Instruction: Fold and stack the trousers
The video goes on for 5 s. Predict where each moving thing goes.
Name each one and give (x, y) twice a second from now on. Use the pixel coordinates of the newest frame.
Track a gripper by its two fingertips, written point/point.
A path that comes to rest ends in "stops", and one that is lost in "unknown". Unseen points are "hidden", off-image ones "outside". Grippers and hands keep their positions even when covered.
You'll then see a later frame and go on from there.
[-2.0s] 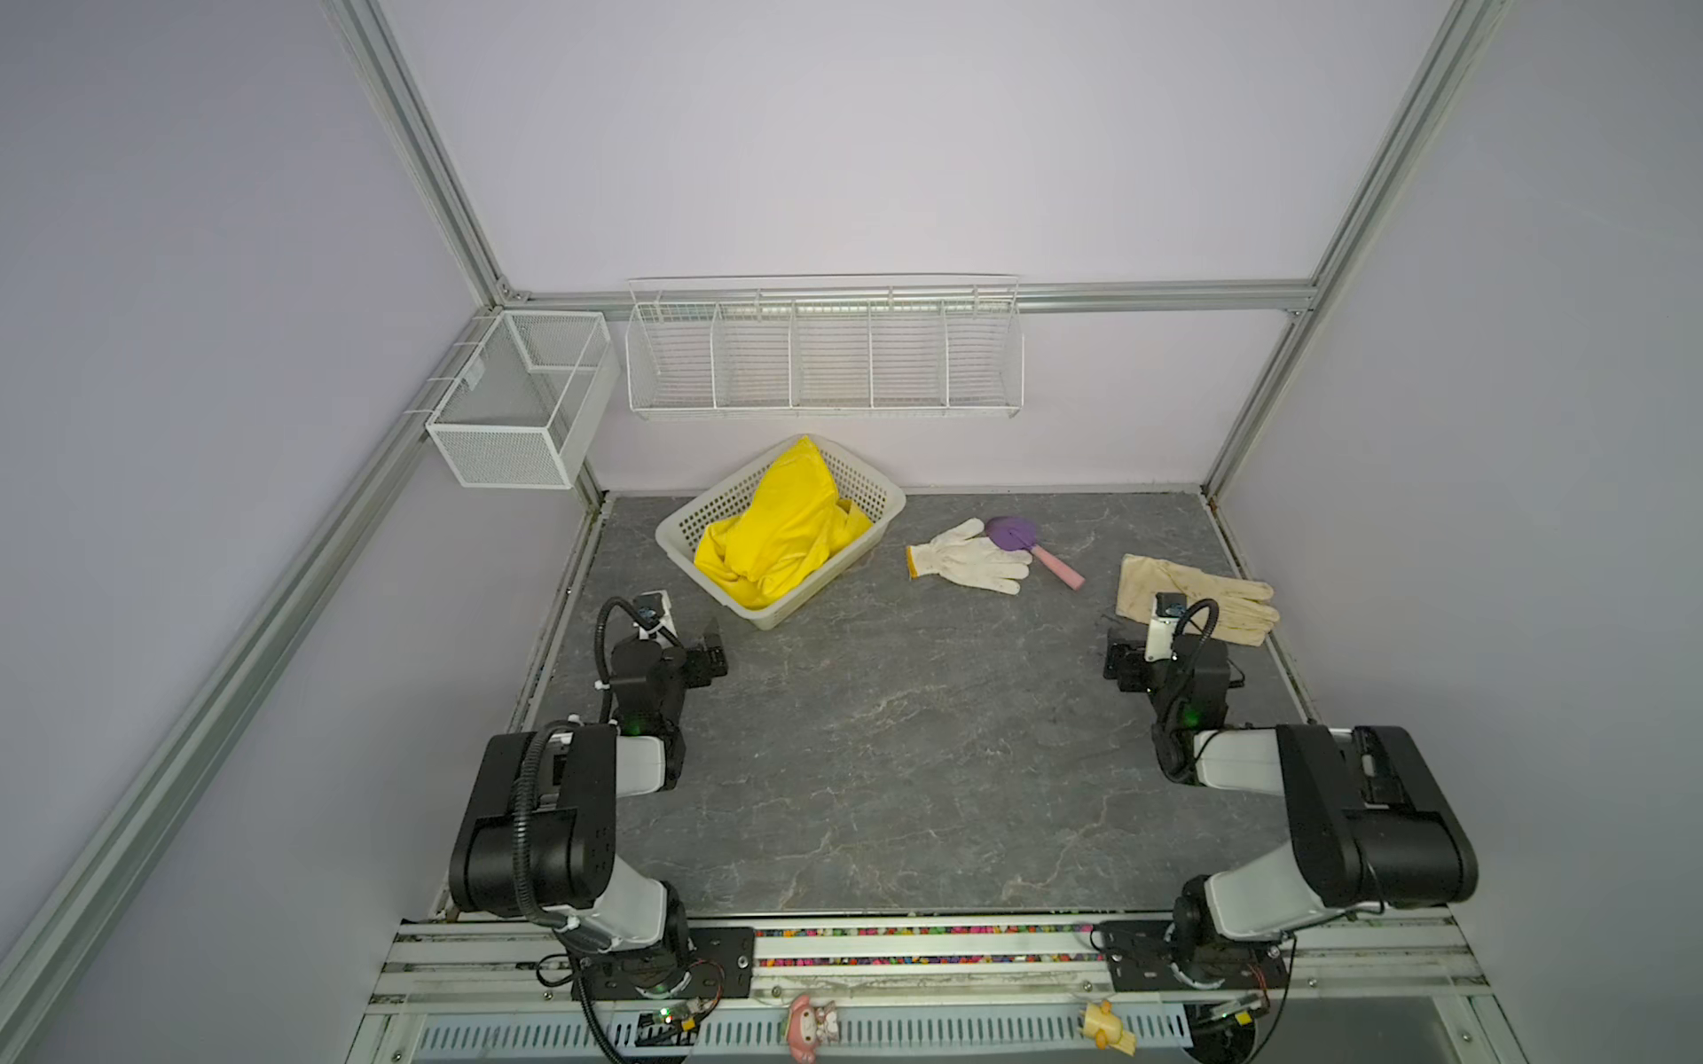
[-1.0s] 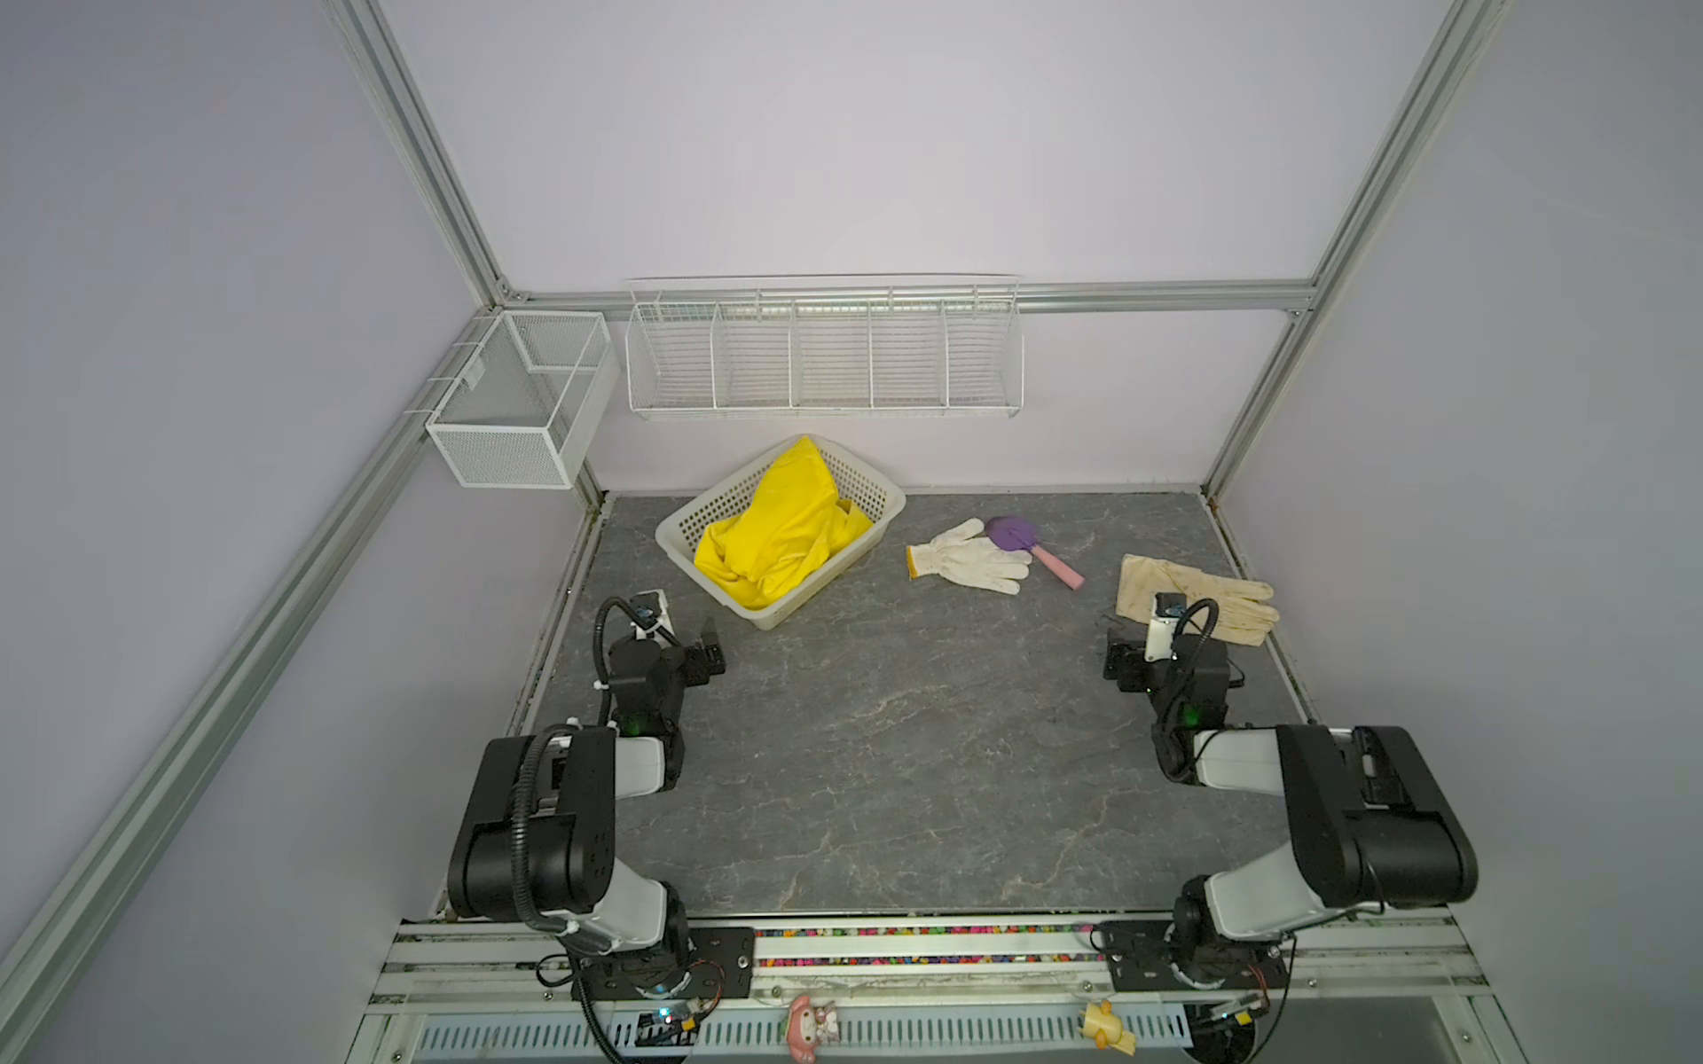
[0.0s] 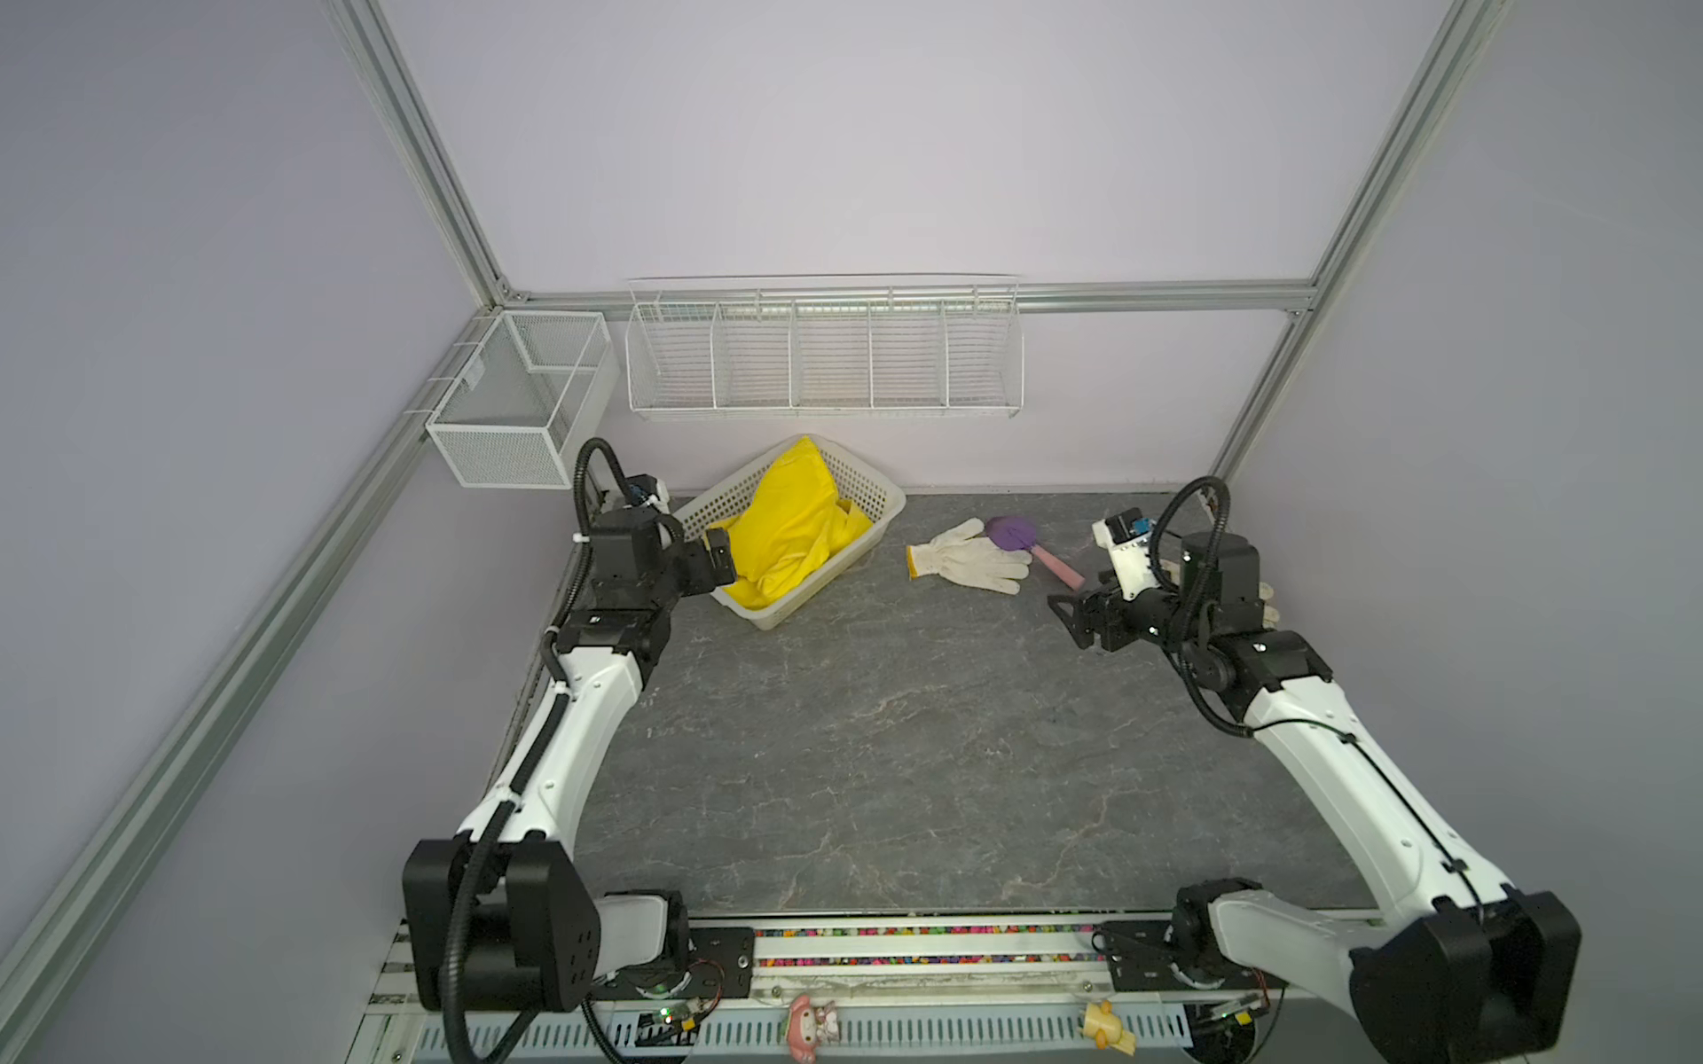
yellow trousers: (782, 535) (782, 535) (785, 535) (792, 537) (784, 520) (777, 473) (796, 340) (884, 399) (849, 604) (826, 706) (811, 738)
robot's left gripper: (655, 548)/(723, 536) (707, 523)/(765, 523) (734, 536)/(786, 538) (779, 541)/(780, 541) (767, 482)/(770, 482) (758, 401)/(762, 401) (775, 253)/(781, 254) (863, 312)/(868, 313) (836, 609)/(839, 609) (676, 714)/(721, 692) (697, 687)/(760, 654)
robot's right gripper: (1050, 599)/(1099, 578) (979, 643)/(1018, 613) (973, 646)/(1011, 619) (971, 648)/(1008, 623) (974, 639)/(1012, 616) (971, 634)/(1009, 612) (973, 617)/(1010, 596) (1010, 591)/(1046, 567) (960, 697)/(982, 661) (910, 728)/(936, 689) (902, 754)/(921, 715)

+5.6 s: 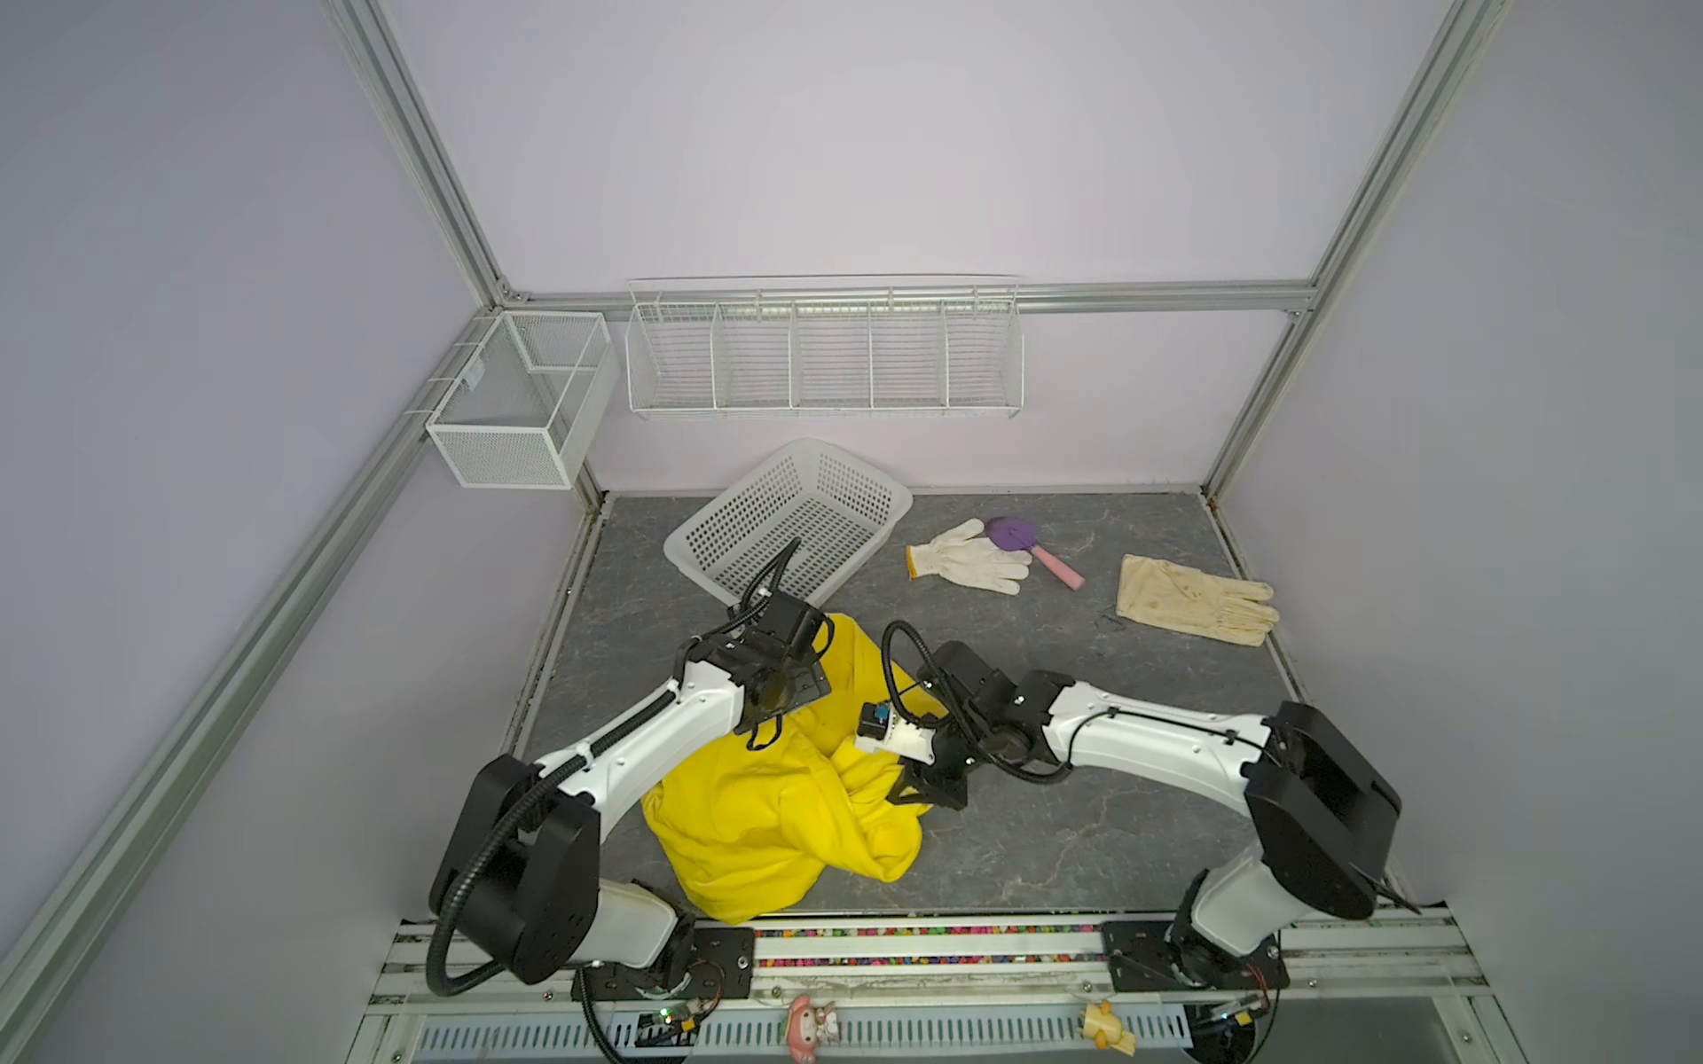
yellow trousers: (793, 777) (802, 785) (806, 787) (806, 787) (805, 785) (801, 776) (801, 783) (816, 780) (848, 764) (866, 744) (860, 742)
robot's left gripper: (754, 703)/(809, 678) (733, 725)/(782, 706) (754, 723)/(783, 714) (765, 730)/(766, 729) (767, 674)/(768, 673) (717, 646)/(718, 645) (658, 721)/(658, 721) (655, 723)/(656, 722) (667, 677)/(668, 676) (641, 639)/(642, 638) (659, 620)/(659, 620)
robot's right gripper: (892, 800)/(893, 786) (932, 754)/(953, 697) (907, 706)/(942, 678) (894, 710)/(923, 682) (954, 668)/(956, 666) (946, 683)/(973, 659) (898, 769)/(922, 721) (931, 776)/(938, 756) (1028, 709)/(1031, 707) (1033, 720)/(1057, 699) (983, 826)/(988, 753)

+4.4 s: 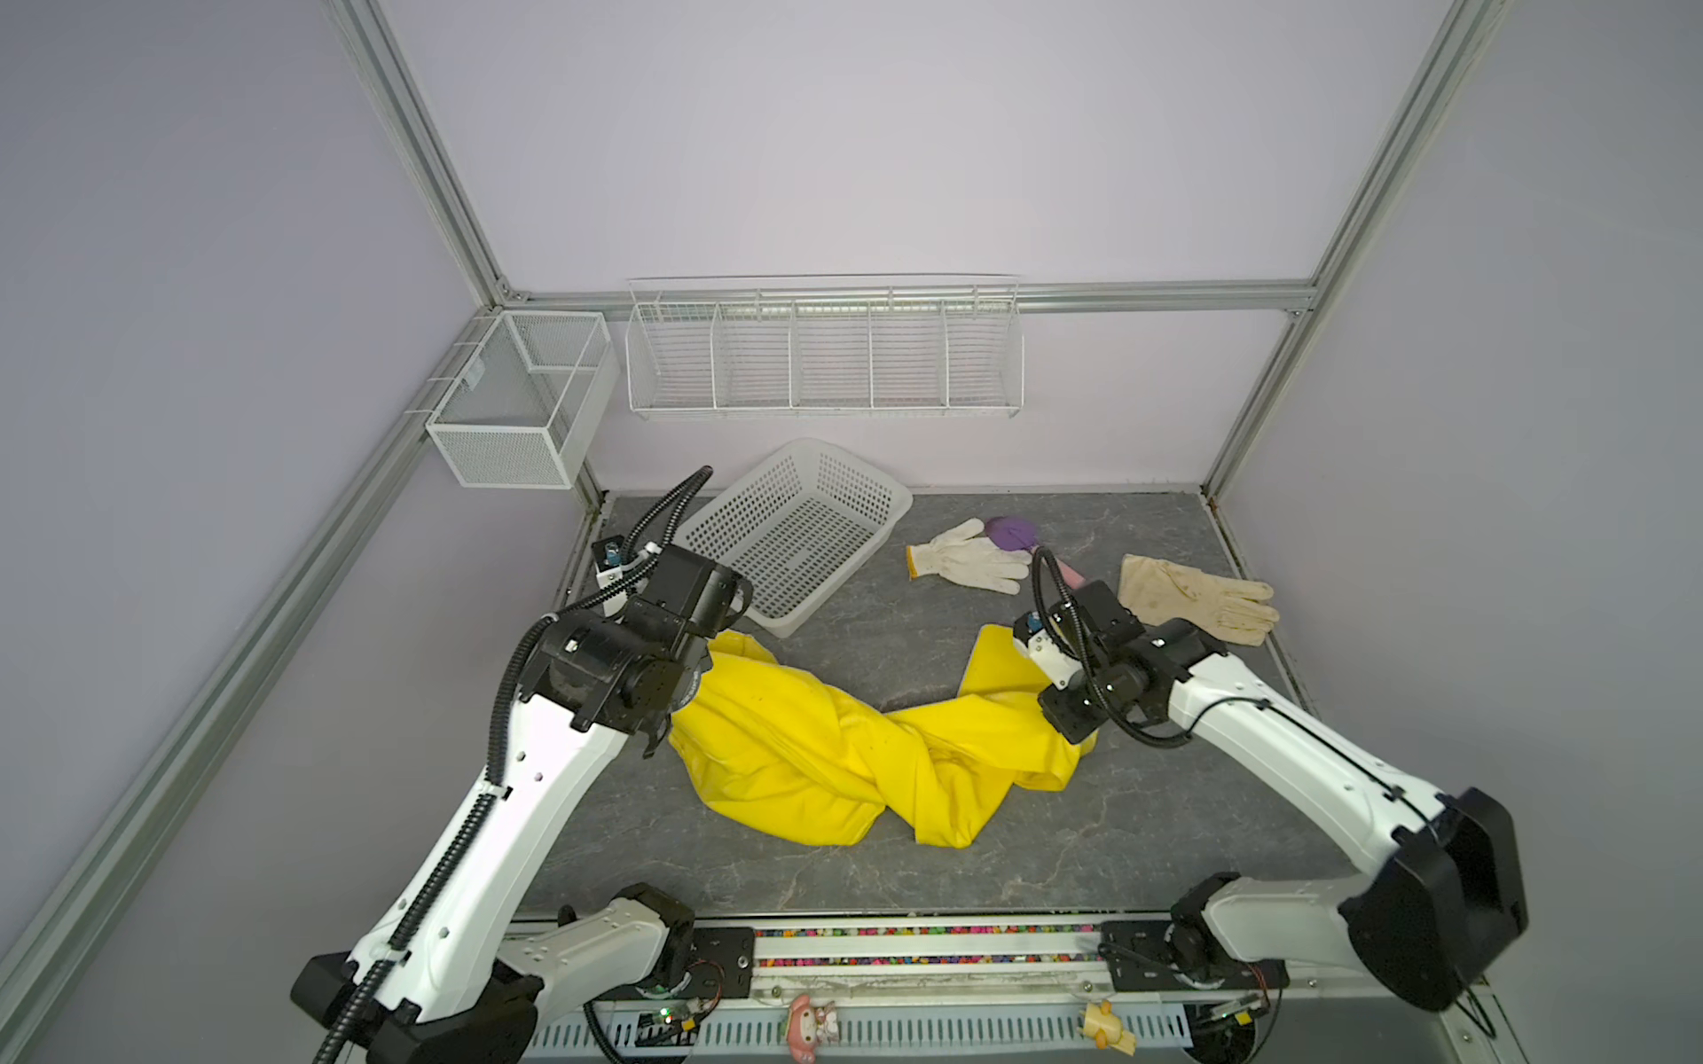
robot's left gripper: (643, 644)/(644, 643) (658, 624)/(659, 624) (663, 621)/(665, 621) (649, 623)/(650, 623) (642, 580)/(643, 579) (668, 614)/(669, 614) (687, 628)/(688, 628) (678, 629)/(679, 628) (665, 630)/(667, 630) (662, 632)/(663, 632) (613, 608)/(614, 608)
robot's right gripper: (1049, 717)/(1065, 704) (979, 778)/(996, 710) (952, 862)/(947, 789) (983, 745)/(984, 741) (1047, 720)/(1050, 706) (995, 681)/(1010, 644) (990, 781)/(998, 724) (985, 799)/(986, 748) (1016, 764)/(1022, 722) (1039, 727)/(1042, 716) (1088, 683)/(1093, 672)

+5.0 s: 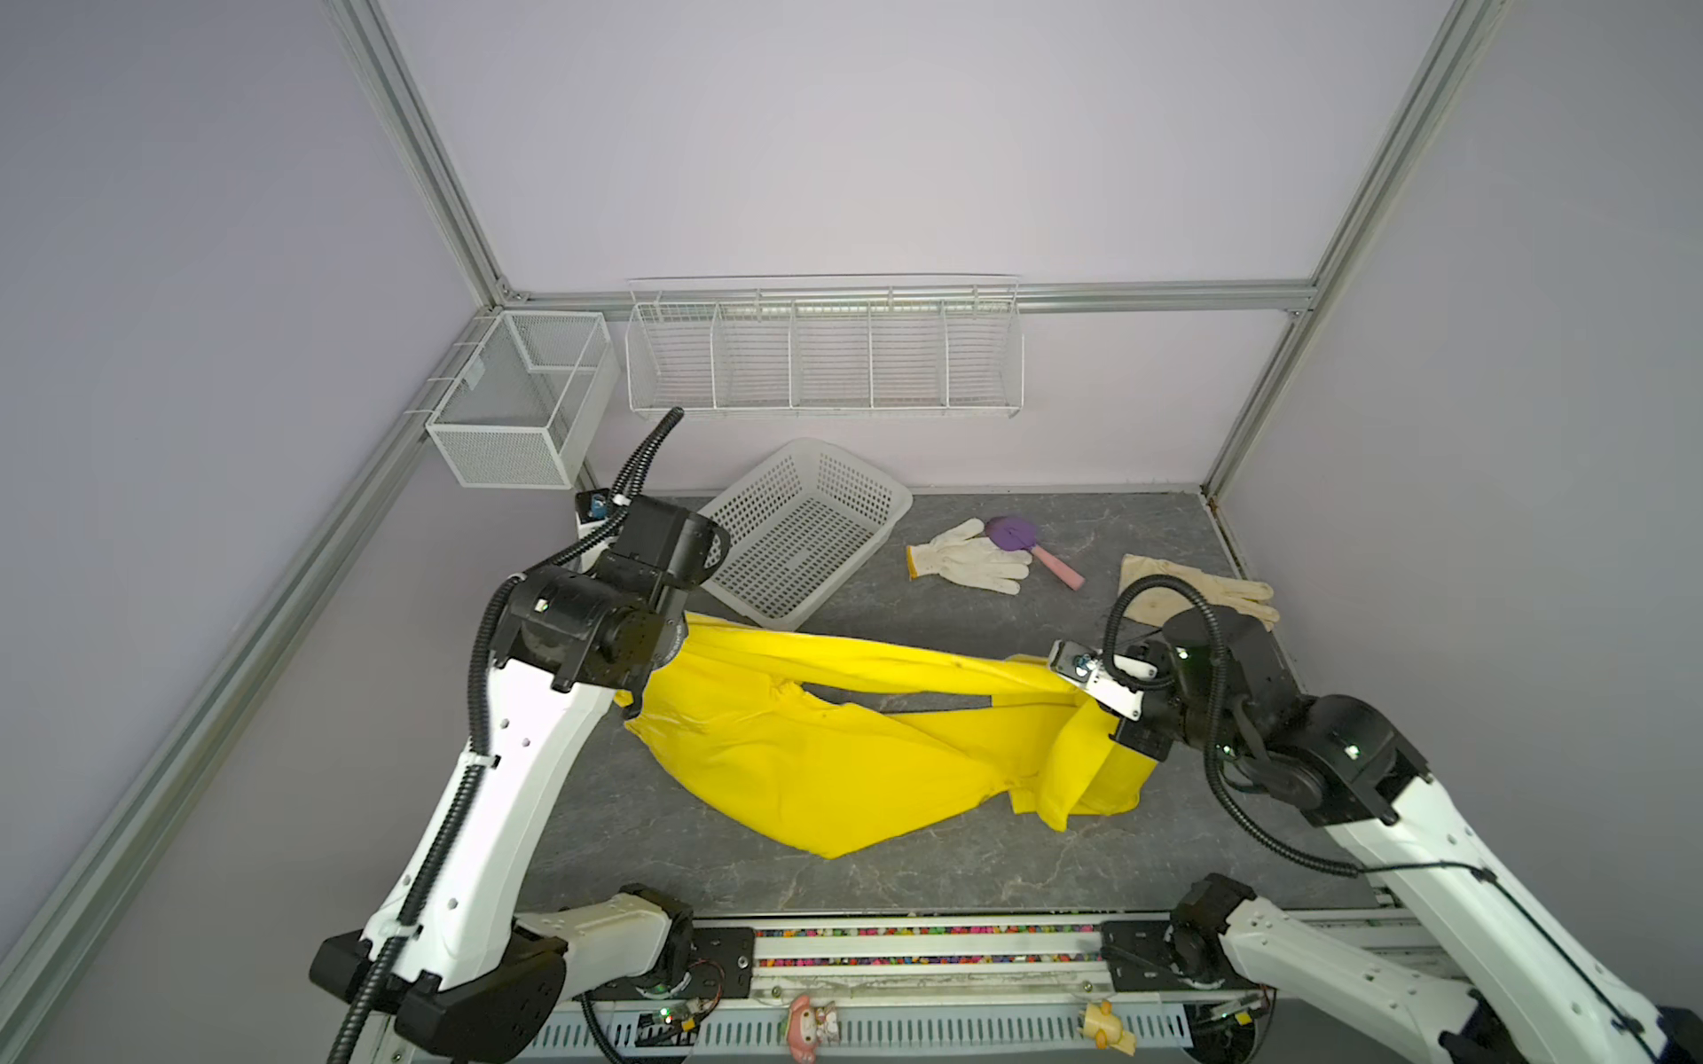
robot's left gripper: (613, 608)/(614, 608) (653, 659)/(654, 659) (674, 661)/(675, 660) (667, 657)/(687, 652) (646, 704)/(693, 684) (655, 752)/(703, 727) (672, 741)/(725, 704) (708, 766)/(757, 729) (697, 761)/(742, 732) (665, 758)/(709, 736) (653, 728)/(706, 702)
robot's right gripper: (1088, 683)/(1093, 672) (1079, 701)/(1082, 690) (1046, 676)/(1050, 666) (1036, 648)/(1046, 633) (1057, 648)/(1092, 618) (1029, 705)/(1082, 673) (1004, 768)/(1065, 745) (1054, 720)/(1061, 719) (1182, 646)/(1191, 645) (1192, 615)/(1210, 612) (1154, 617)/(1205, 603)

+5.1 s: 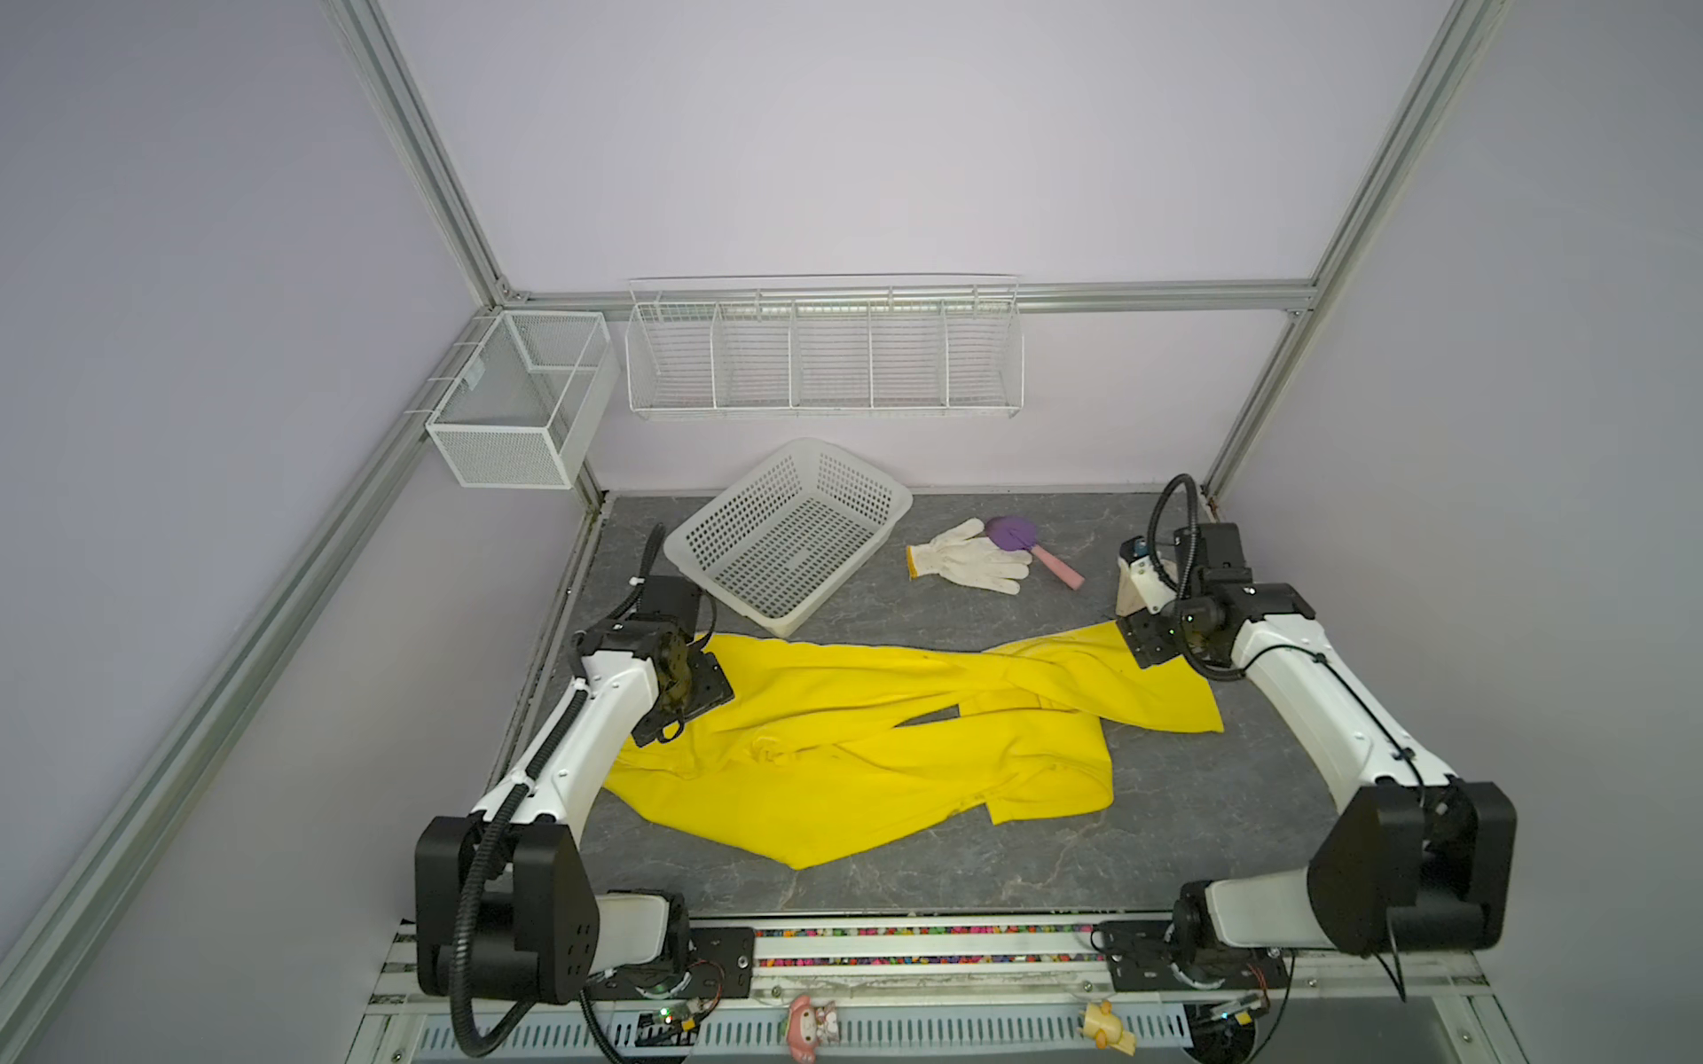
robot's left gripper: (659, 726)/(714, 697) (694, 748)/(748, 718) (699, 750)/(753, 721) (698, 752)/(752, 725) (682, 740)/(737, 718) (688, 730)/(742, 710) (667, 722)/(721, 703) (645, 733)/(704, 709) (620, 782)/(677, 736) (643, 850)/(687, 792) (693, 816)/(710, 794)
robot's right gripper: (1130, 638)/(1179, 616) (1128, 735)/(1162, 696) (1134, 738)/(1151, 720) (1140, 716)/(1142, 714) (1179, 703)/(1182, 701) (1209, 690)/(1211, 687) (1169, 638)/(1175, 631) (1126, 632)/(1162, 613) (1090, 708)/(1144, 727) (1096, 788)/(1150, 830) (1077, 781)/(1098, 797)

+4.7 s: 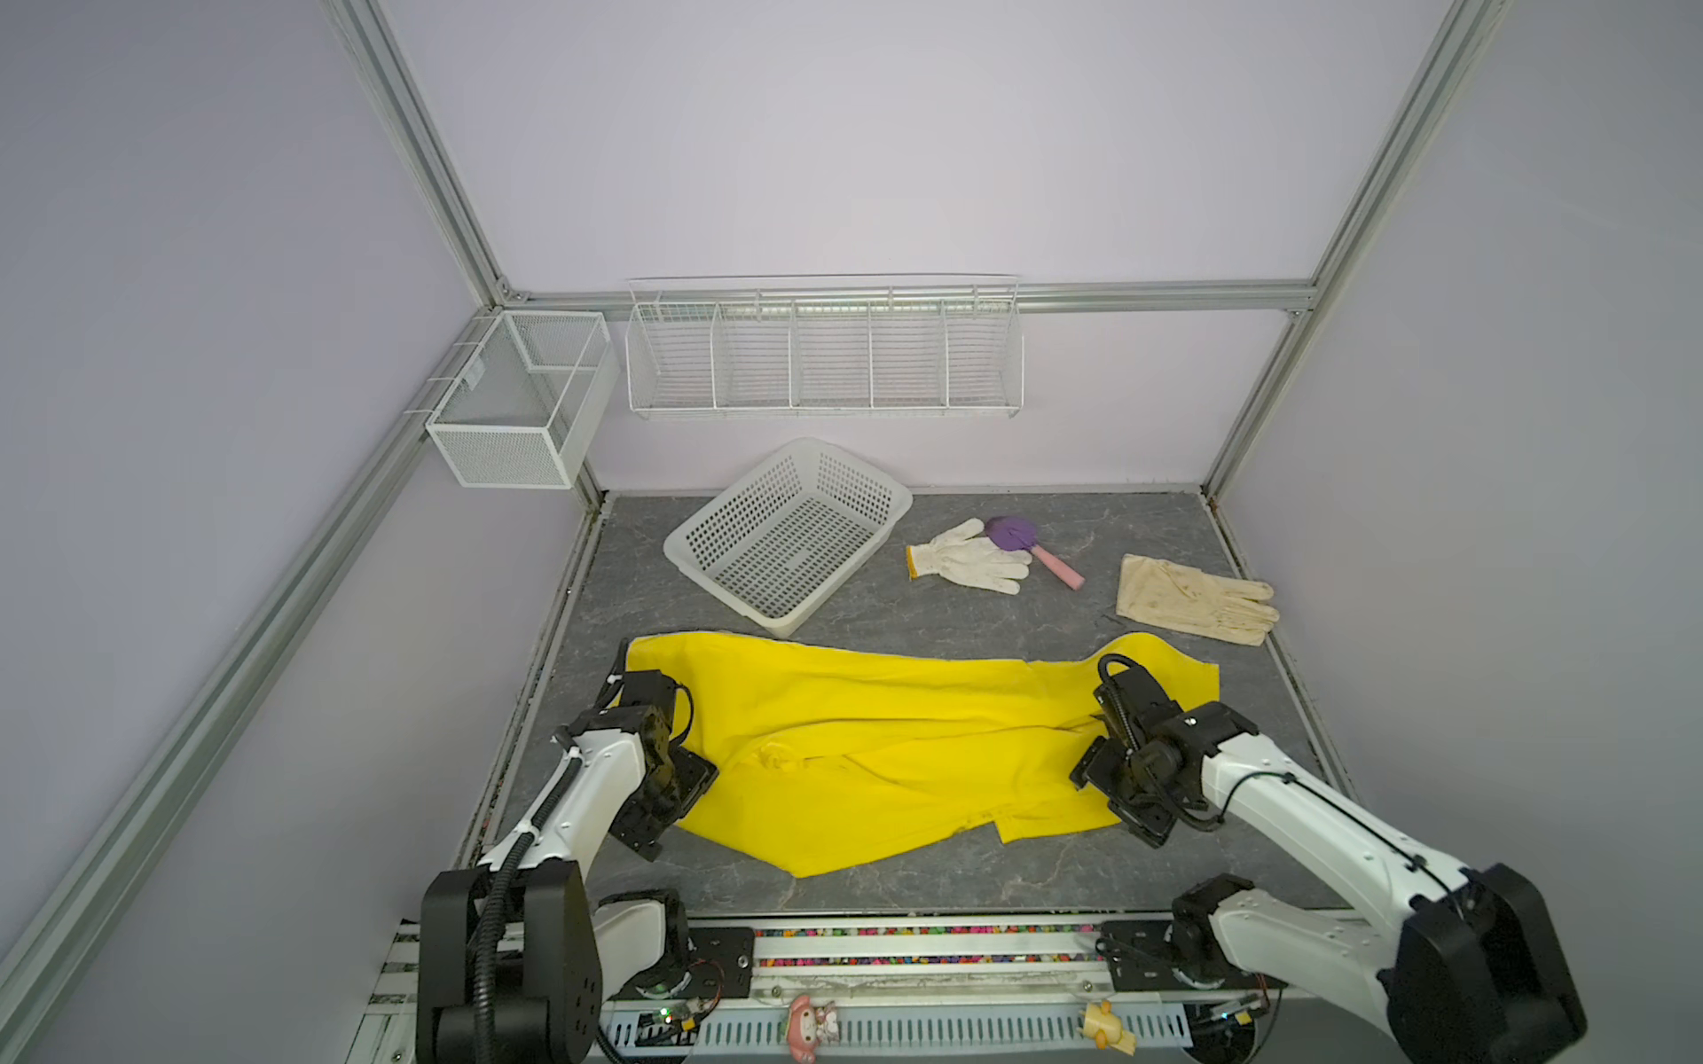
yellow trousers: (905, 742) (907, 739) (918, 716) (927, 710) stops
robot's left gripper: (661, 847)/(701, 795) (701, 799)/(701, 798) (670, 732)/(671, 732) (667, 719)/(696, 707) (639, 751)/(686, 722) (692, 809)/(724, 774) (711, 749)/(721, 740) (675, 700)/(676, 699) (654, 729)/(655, 729) (692, 705)/(715, 701) (657, 692)/(700, 672)
robot's right gripper: (1081, 785)/(1131, 826) (1086, 779)/(1093, 783) (1138, 702)/(1144, 704) (1125, 676)/(1132, 675) (1128, 699)/(1135, 697) (1127, 701)/(1133, 699) (1119, 704)/(1125, 702) (1116, 699)/(1121, 698) (1119, 692)/(1124, 690) stops

